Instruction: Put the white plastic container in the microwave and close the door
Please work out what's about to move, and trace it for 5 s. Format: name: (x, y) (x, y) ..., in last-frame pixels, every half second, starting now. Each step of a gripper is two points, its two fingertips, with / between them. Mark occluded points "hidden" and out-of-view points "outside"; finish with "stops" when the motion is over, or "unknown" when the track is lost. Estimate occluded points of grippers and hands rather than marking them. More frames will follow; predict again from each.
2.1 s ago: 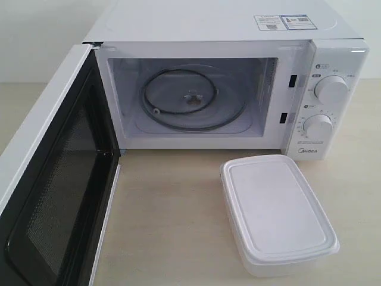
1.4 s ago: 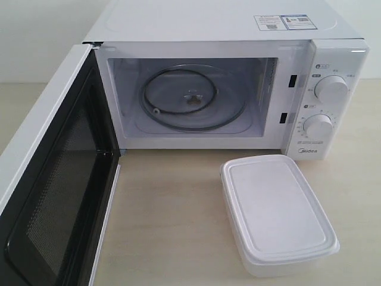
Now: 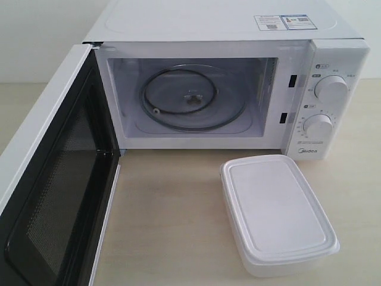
white plastic container: (277, 214) (277, 214) (277, 214) (277, 214) (277, 214) (276, 215) (268, 215) (248, 218) (220, 222) (212, 223) (212, 223)
robot's right gripper: outside outside outside outside (359, 118)/(359, 118) (333, 160)/(333, 160) (320, 201)/(321, 201) (290, 203)/(290, 203) (262, 213)/(263, 213) (258, 205)/(258, 205) (264, 193)/(264, 193)

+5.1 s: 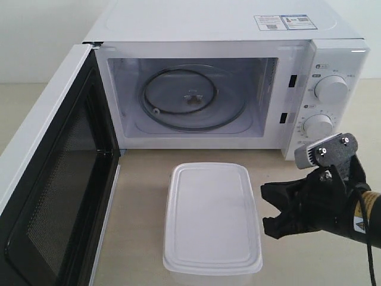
white plastic container: (212, 223) (212, 223) (212, 223) (212, 223) (212, 223) (212, 223) (211, 223) (209, 223) (208, 223) (202, 214) (191, 183)
robot's right gripper: (263, 190)/(263, 190) (260, 200)/(260, 200) (264, 215)/(264, 215) (243, 213)/(243, 213) (272, 207)/(273, 208) (264, 209)/(273, 221) (239, 206)/(253, 219) (241, 213)/(247, 217) (242, 213)/(247, 217) (237, 203)/(242, 207) (230, 177)/(233, 181)

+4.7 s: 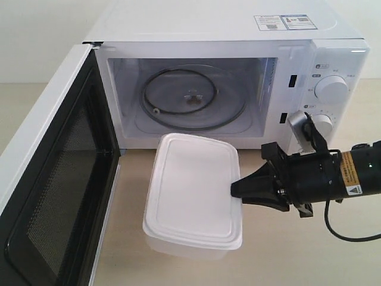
white plastic container: (193, 196) (190, 174) (186, 153) (185, 116) (189, 98) (190, 100) (192, 93) (192, 90) (190, 95) stops
robot's right gripper: (232, 189)/(235, 194) (232, 173)/(234, 177) (222, 163)/(224, 167) (208, 127)/(209, 132) (200, 106)/(202, 111) (196, 110)/(197, 116) (197, 95)/(198, 100) (194, 97)/(195, 103) (194, 86)/(197, 110) (182, 88)/(187, 113) (161, 122)/(165, 127)

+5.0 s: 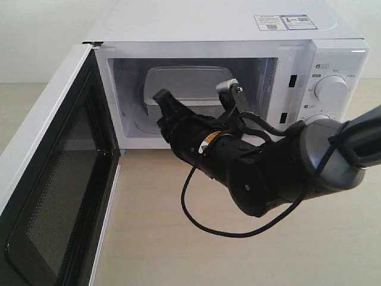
robot's right gripper: (161, 122)/(165, 127) (164, 126)/(164, 126) (174, 121)/(174, 121) (180, 122)/(180, 122) (191, 102)/(191, 102) (192, 110)/(192, 110) (199, 109)/(199, 109) (181, 121)/(181, 121) (196, 157)/(196, 157) (277, 150)/(278, 150) (321, 118)/(321, 118)

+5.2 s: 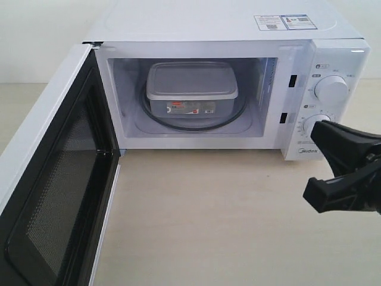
microwave door: (58, 182) (58, 182) (58, 182) (58, 182) (58, 182) (58, 182) (64, 184) (94, 183) (149, 171) (184, 155) (193, 135)
robot's left gripper: outside outside outside outside outside outside (6, 168)/(8, 169) (53, 167)/(55, 167) (120, 156)/(122, 156) (130, 105)/(132, 105) (120, 77)/(123, 77)
robot's right gripper: (316, 127)/(316, 127) (308, 140)/(308, 140) (302, 149)/(302, 149) (302, 148)/(302, 148) (302, 148)/(302, 148) (302, 148)/(302, 148) (304, 148)/(304, 148) (316, 125)/(316, 125) (298, 84)/(298, 84) (240, 31)/(240, 31) (201, 85)/(201, 85)

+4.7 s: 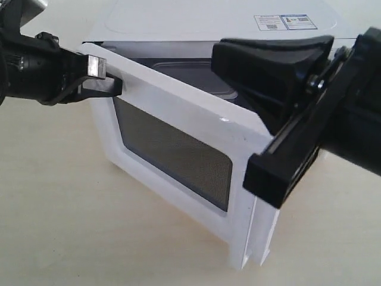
microwave door: (189, 148) (195, 126) (197, 113) (196, 123) (196, 122) (197, 119) (197, 115) (198, 112) (198, 107) (198, 104) (198, 103)
robot's left gripper: (125, 87)/(127, 87) (128, 71)/(130, 70) (129, 59)/(131, 58) (123, 60)/(125, 60) (53, 38)/(56, 38) outside outside stops
robot's right gripper: (212, 60)/(212, 60) (200, 85)/(200, 85) (199, 116)/(199, 116) (249, 74)/(249, 74) (275, 81)/(275, 81) (285, 82)/(285, 82) (297, 75)/(297, 75) (245, 89)/(245, 89) (257, 77)/(257, 77) (260, 83)/(260, 83) (260, 74)/(260, 74)

